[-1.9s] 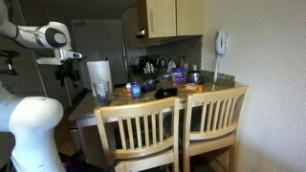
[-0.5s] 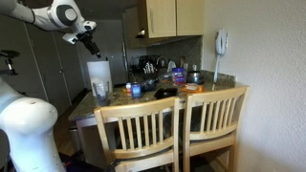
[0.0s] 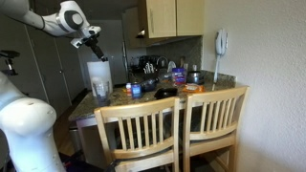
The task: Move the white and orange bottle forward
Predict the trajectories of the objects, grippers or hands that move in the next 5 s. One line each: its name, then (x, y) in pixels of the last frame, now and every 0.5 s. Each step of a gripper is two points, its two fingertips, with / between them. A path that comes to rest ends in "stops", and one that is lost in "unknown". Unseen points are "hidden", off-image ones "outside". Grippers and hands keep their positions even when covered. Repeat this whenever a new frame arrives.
gripper: (105, 60)/(100, 57) (120, 70)/(118, 67) (124, 76)/(123, 73) (128, 79)/(127, 76) (128, 81)/(128, 77) (127, 85)/(127, 82) stops

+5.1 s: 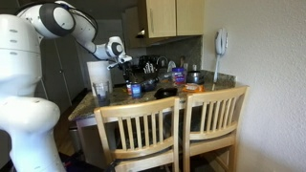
white and orange bottle: (130, 88) (132, 74) (123, 62) (120, 60) (121, 68) (121, 74) (121, 79) (120, 87) (122, 92) (125, 93) (125, 93)
gripper: (129, 84)/(129, 83) (130, 72)/(130, 71) (123, 54)/(122, 53) (119, 53)/(118, 53) (121, 63)/(119, 64) (122, 69)/(121, 69) (121, 74)/(120, 74) (119, 85)/(118, 84) (122, 88)/(122, 86) stops

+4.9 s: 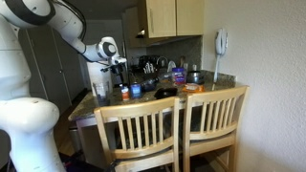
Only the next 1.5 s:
gripper: (123, 89)/(124, 86) (125, 77)/(126, 74) (119, 51)/(120, 48) (109, 48)/(108, 46)

